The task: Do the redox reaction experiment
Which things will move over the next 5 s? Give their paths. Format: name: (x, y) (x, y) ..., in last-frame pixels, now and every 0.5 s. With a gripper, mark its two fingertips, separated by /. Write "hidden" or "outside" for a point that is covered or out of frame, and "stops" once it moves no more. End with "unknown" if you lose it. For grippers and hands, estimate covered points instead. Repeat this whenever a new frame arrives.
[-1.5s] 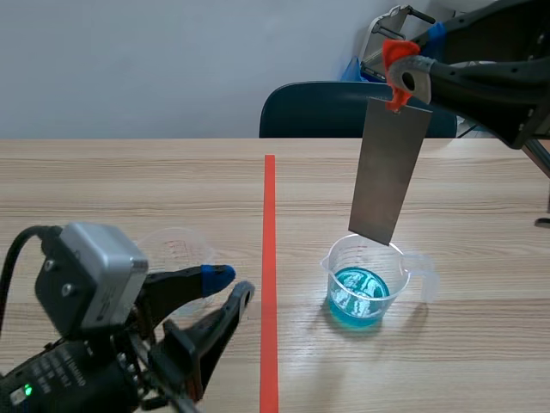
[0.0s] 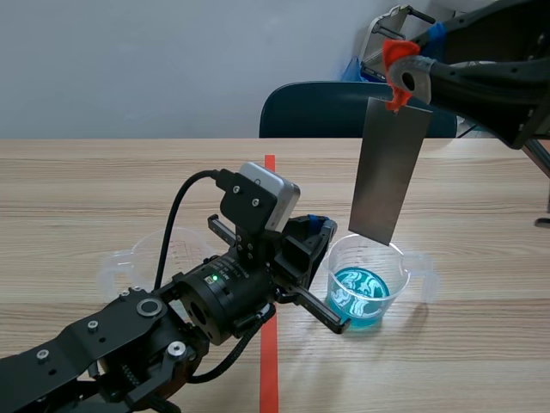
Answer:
robot's left gripper: (329, 225)/(329, 225) (274, 246)/(274, 246) (122, 313)/(122, 313) (3, 310)/(3, 310) outside/(36, 293) outside/(61, 302) stops

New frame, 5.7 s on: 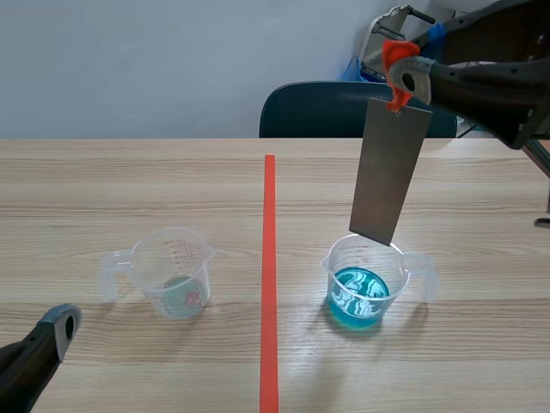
metal strip with red tab: (391, 157) (391, 157) (377, 159) (334, 153) (246, 151) (159, 152) (134, 151) (122, 150) stops
robot's right gripper: (407, 61)/(407, 58) (407, 61)/(407, 58) (405, 69)/(406, 66) (344, 61)/(344, 59) (221, 58)/(221, 56) (102, 51)/(102, 49) (84, 63)/(85, 61) (74, 54)/(75, 52) stops

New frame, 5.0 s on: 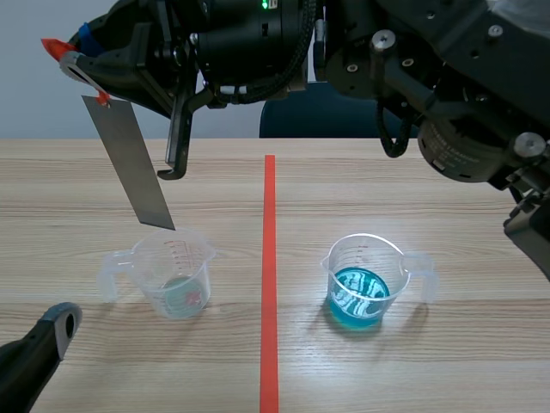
metal strip with red tab: (123, 149) (123, 149) (123, 149) (123, 149) (125, 153) (135, 172) (155, 208) (159, 241) (157, 245) (154, 257) (148, 281)
robot's right gripper: (75, 54)/(75, 52) (75, 54)/(75, 52) (75, 54)/(75, 52) (75, 54)/(75, 52) (78, 59)/(78, 57) (95, 92)/(96, 91) (115, 149)/(115, 147) (129, 193)/(129, 191) (125, 200)/(125, 198) (125, 214)/(124, 190) (127, 266)/(123, 166)

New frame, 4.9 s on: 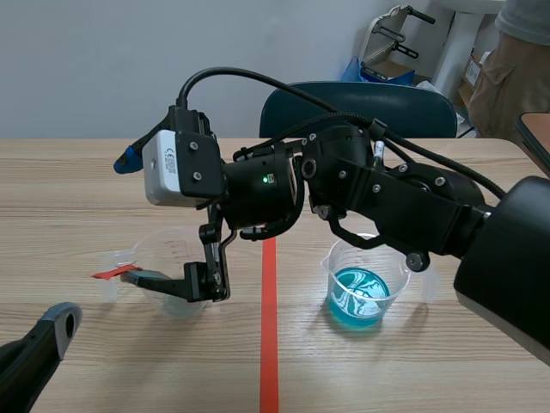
metal strip with red tab: (148, 281) (148, 281) (148, 281) (148, 281) (148, 281) (148, 281) (148, 281) (148, 281) (150, 282) (158, 287) (164, 290)
robot's left gripper: outside/(62, 307) outside/(62, 307) outside/(62, 307) outside/(62, 307) outside/(62, 307) outside/(62, 307) outside/(62, 307) outside/(62, 307) outside/(62, 307) outside/(69, 296) outside/(98, 209)
robot's right gripper: (127, 266)/(123, 167) (127, 266)/(123, 166) (127, 266)/(123, 166) (127, 266)/(123, 166) (127, 266)/(123, 166) (127, 266)/(123, 166) (127, 266)/(123, 166) (127, 266)/(123, 166) (144, 261)/(145, 164) (225, 281)/(241, 177) (382, 246)/(417, 165)

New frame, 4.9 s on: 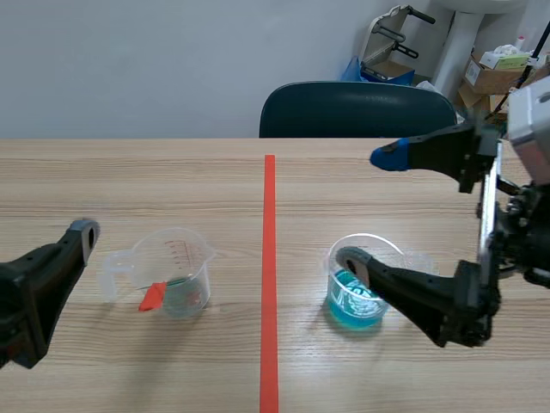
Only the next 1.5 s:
robot's left gripper: outside/(83, 223) (40, 151)/(125, 208) (48, 149)/(131, 210) (48, 149)/(131, 210)
robot's right gripper: (354, 246)/(385, 160) (438, 248)/(494, 167) (470, 278)/(541, 189) (471, 275)/(543, 188)

